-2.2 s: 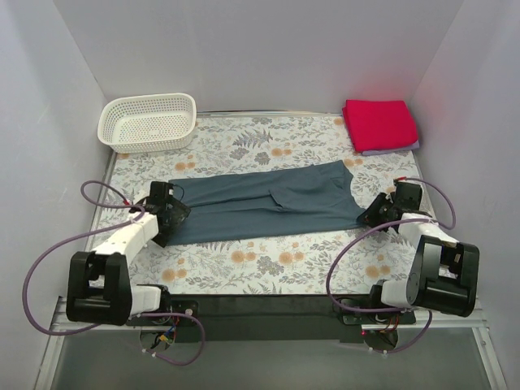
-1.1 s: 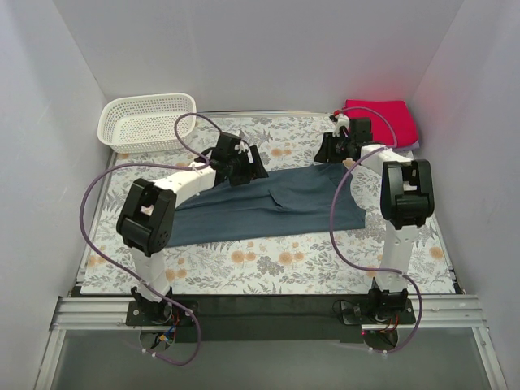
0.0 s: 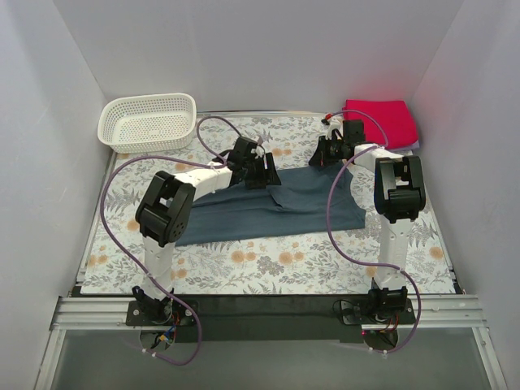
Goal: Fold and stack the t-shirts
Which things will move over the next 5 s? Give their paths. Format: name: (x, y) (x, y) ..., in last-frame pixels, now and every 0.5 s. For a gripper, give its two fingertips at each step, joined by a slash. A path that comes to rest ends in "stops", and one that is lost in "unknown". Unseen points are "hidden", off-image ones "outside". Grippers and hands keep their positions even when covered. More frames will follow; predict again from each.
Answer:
robot's left gripper: (272, 189)/(281, 178) (275, 190)/(280, 184) (278, 187)/(278, 187) (276, 185)/(276, 185) (273, 187)/(277, 183) (256, 189)/(270, 174) (215, 206)/(230, 191) (206, 206)/(221, 191) stops
robot's right gripper: (310, 161)/(310, 161) (309, 162)/(309, 162) (309, 161)/(309, 161) (310, 147)/(310, 147) (309, 148)/(309, 148) (309, 151)/(309, 151) (309, 165)/(309, 165) (314, 175)/(314, 175) (321, 180)/(321, 180) (328, 179)/(328, 179) (332, 182)/(333, 182)

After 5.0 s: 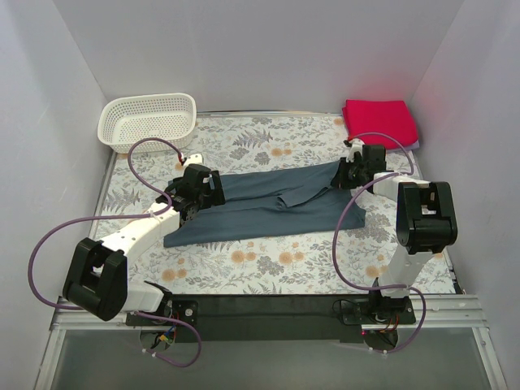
blue-grey t-shirt: (269, 206) (269, 206) (269, 206) (269, 206) (256, 204) (249, 207) (252, 214) (255, 218) (264, 210) (272, 202) (275, 199)
robot's left gripper: (205, 204)/(219, 189) (206, 204)/(220, 189) (200, 203)/(213, 187) (212, 176)/(223, 163) (203, 195)/(212, 182) (213, 247)/(220, 229) (222, 221)/(230, 205) (223, 210)/(234, 197) (223, 210)/(235, 197) (223, 206)/(234, 192) (222, 206)/(234, 192)
robot's right gripper: (332, 182)/(333, 182) (326, 168)/(332, 168) (326, 186)/(332, 188) (329, 206)/(337, 209) (326, 201)/(334, 204) (315, 153)/(321, 155) (303, 184)/(309, 186) (292, 190)/(297, 192) (308, 167)/(313, 169) (285, 144)/(288, 146) (278, 166)/(281, 168)

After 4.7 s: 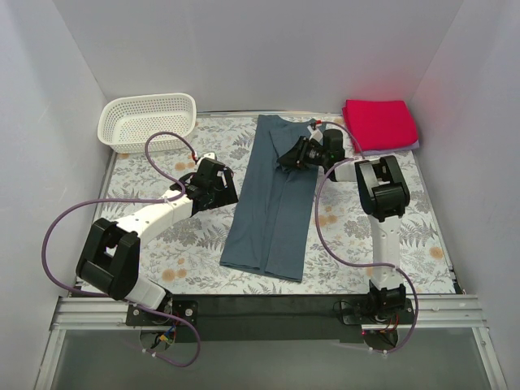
robot's left gripper: (223, 206)/(234, 192) (223, 208)/(235, 194) (232, 238)/(240, 228) (227, 252)/(232, 246) (227, 254)/(228, 253) (226, 255)/(227, 254) (225, 257)/(226, 256) (224, 258)/(225, 257) (223, 264)/(224, 262) (229, 255)/(237, 246) (248, 254)/(252, 251)
robot's right gripper: (278, 159)/(281, 161) (279, 164)/(281, 166) (281, 186)/(284, 187) (270, 243)/(274, 242) (260, 259)/(265, 258) (257, 267)/(262, 265) (254, 267)/(259, 266) (256, 268)/(256, 268) (257, 275)/(259, 274) (274, 217)/(278, 217) (267, 191)/(270, 192)

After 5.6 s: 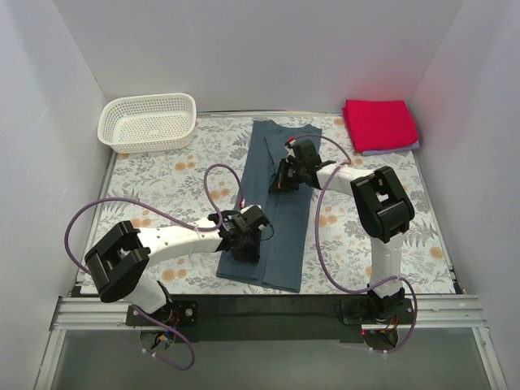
blue-grey t-shirt: (272, 206) (272, 206) (273, 204) (279, 200) (279, 200) (279, 200) (279, 200) (279, 200) (279, 200) (280, 204) (283, 196)
robot's left gripper: (256, 261)/(260, 258) (252, 251)/(256, 247) (255, 246)/(260, 242) (263, 239)/(275, 226) (224, 269)/(238, 254) (229, 270)/(239, 260) (235, 268)/(240, 263) (236, 267)/(241, 263) (239, 267)/(242, 264) (242, 269)/(242, 269) (247, 259)/(247, 259)
robot's right gripper: (270, 188)/(270, 188) (283, 189)/(285, 189) (298, 181)/(300, 182) (315, 168)/(320, 169) (313, 225)/(325, 225) (314, 273)/(324, 273) (310, 279)/(320, 278) (309, 275)/(320, 275) (307, 277)/(315, 276) (312, 281)/(312, 281) (319, 252)/(319, 252)

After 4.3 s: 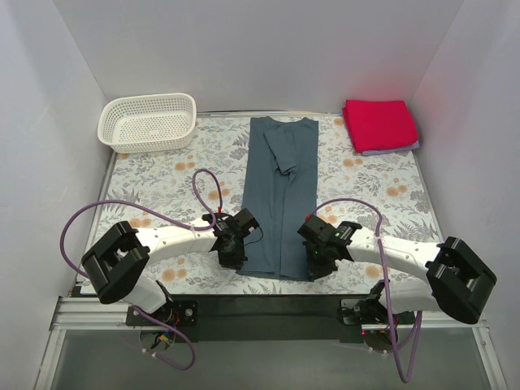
blue-grey t-shirt: (279, 199) (282, 211) (283, 188) (283, 181) (283, 180) (283, 179) (283, 179) (283, 179) (282, 179) (279, 185) (276, 192)
robot's left gripper: (242, 266)/(242, 266) (243, 283)/(243, 283) (255, 206)/(255, 206) (251, 190)/(251, 190) (253, 187)/(253, 187) (254, 186)/(254, 185) (256, 186)/(262, 180) (263, 217)/(264, 215) (263, 217)/(264, 216) (256, 230)/(257, 228) (253, 196)/(254, 193)
robot's right gripper: (312, 278)/(312, 278) (321, 285)/(321, 285) (322, 207)/(322, 207) (319, 186)/(319, 186) (319, 184)/(319, 184) (318, 191)/(321, 190) (306, 180)/(313, 179) (295, 202)/(299, 201) (296, 165)/(302, 164) (305, 180)/(312, 179) (302, 189)/(308, 189)

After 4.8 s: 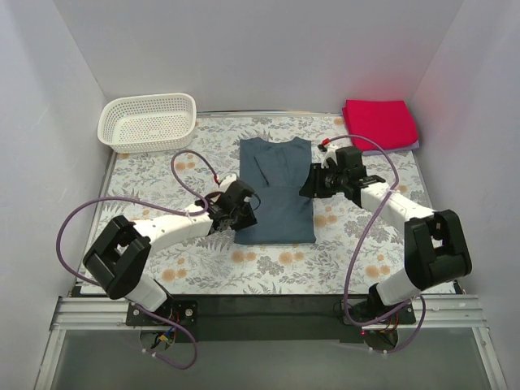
robot's left gripper: (254, 220)/(256, 216) (252, 193)/(253, 191) (251, 199)/(254, 193) (249, 227)/(251, 222) (246, 233)/(248, 228) (258, 233)/(260, 231) (251, 238)/(252, 237) (251, 238)/(251, 237) (245, 246)/(245, 246) (252, 204)/(253, 202) (252, 194)/(253, 192)
robot's right gripper: (301, 191)/(307, 191) (306, 191)/(311, 193) (303, 192)/(307, 193) (303, 232)/(306, 233) (310, 236)/(312, 237) (288, 237)/(289, 237) (284, 244)/(284, 244) (303, 246)/(303, 246) (307, 247)/(308, 247) (312, 204)/(313, 204) (317, 208)/(318, 209)

